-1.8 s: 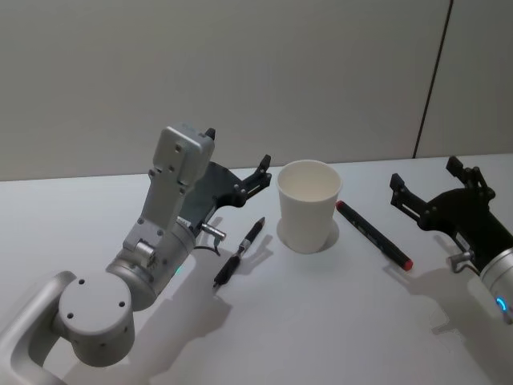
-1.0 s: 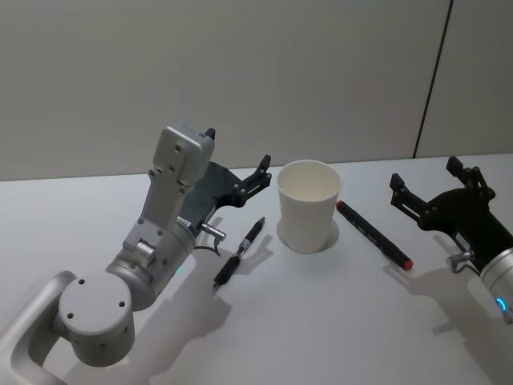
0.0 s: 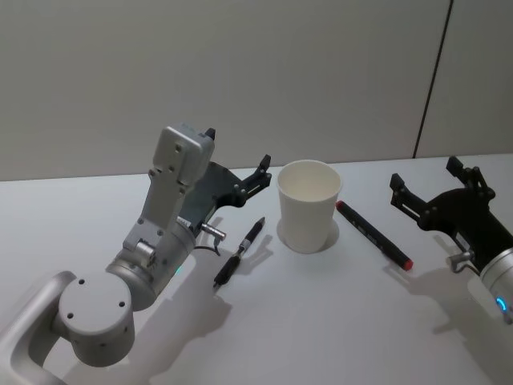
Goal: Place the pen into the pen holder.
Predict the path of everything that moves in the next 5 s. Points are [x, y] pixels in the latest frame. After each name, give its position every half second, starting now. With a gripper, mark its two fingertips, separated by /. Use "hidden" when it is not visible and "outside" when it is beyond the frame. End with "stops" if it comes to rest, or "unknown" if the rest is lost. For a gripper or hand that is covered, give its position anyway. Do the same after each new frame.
robot's right gripper: [394, 178]/[448, 161] [394, 178]/[448, 161] [394, 178]/[448, 161] [394, 178]/[448, 161] [391, 179]/[444, 162] [387, 184]/[435, 165] [387, 190]/[431, 167] [373, 187]/[418, 165] [362, 194]/[407, 175] [349, 205]/[393, 187] [337, 217]/[379, 199]

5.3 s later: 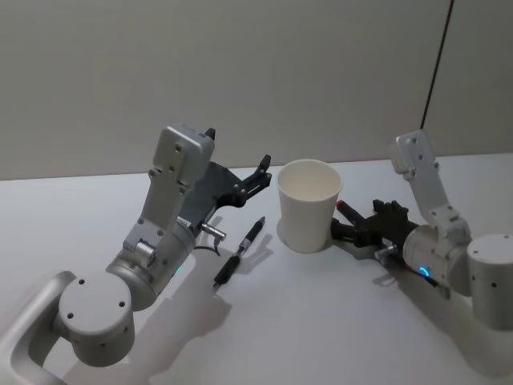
black marker with red ends: [374, 235] [374, 235] [374, 235] [374, 235] [374, 235] [373, 236] [371, 237] [370, 239] [378, 227] [395, 189] [401, 134]
robot's right gripper: [333, 222]/[374, 203] [332, 223]/[366, 208] [334, 222]/[362, 210] [337, 221]/[360, 211] [339, 221]/[358, 212] [341, 220]/[356, 213] [344, 220]/[355, 215] [346, 219]/[354, 216] [354, 213]/[362, 209] [371, 169]/[380, 164] [378, 113]/[387, 108]

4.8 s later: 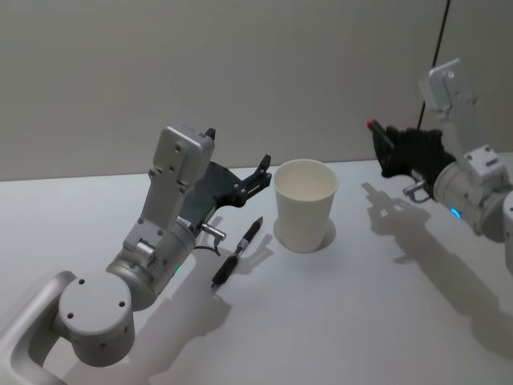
black marker with red ends: [402, 159] [399, 98] [393, 48] [373, 78] [337, 92] [320, 90] [321, 94] [324, 94] [317, 99] [305, 106] [302, 110]
robot's right gripper: [377, 136]/[386, 131] [374, 76]/[384, 70] [367, 29]/[378, 23] [349, 58]/[360, 52] [308, 67]/[318, 62] [295, 70]/[305, 64] [301, 71]/[311, 65] [307, 69]/[318, 64] [301, 77]/[313, 72] [287, 79]/[298, 76] [286, 85]/[297, 82]

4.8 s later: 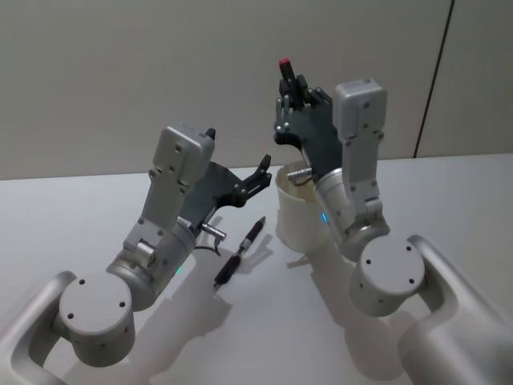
black marker with red ends: [301, 107] [304, 115] [300, 125] [297, 137] [300, 155] [304, 172] [304, 186] [294, 188] [291, 193] stops
robot's right gripper: [285, 82]/[296, 79] [288, 88]/[299, 85] [285, 97]/[296, 94] [279, 110]/[290, 107] [280, 121]/[291, 117] [284, 124]/[295, 121] [276, 126]/[305, 117] [267, 129]/[320, 112] [317, 98]/[375, 83] [382, 90]/[443, 77] [401, 129]/[458, 109]

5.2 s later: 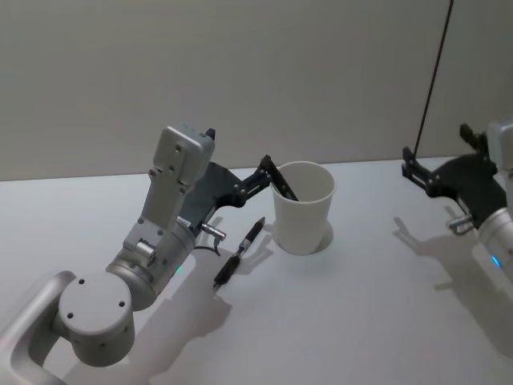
robot's left gripper: [213, 135]/[264, 161] [213, 135]/[264, 161] [213, 135]/[264, 161] [213, 135]/[264, 161] [213, 135]/[264, 161] [215, 139]/[266, 166] [213, 154]/[263, 181] [203, 170]/[254, 195] [214, 191]/[263, 215] [223, 209]/[270, 233] [220, 228]/[267, 253]
robot's right gripper: [406, 151]/[460, 129] [415, 182]/[464, 156] [417, 190]/[466, 163] [407, 186]/[458, 162] [395, 179]/[449, 161] stops

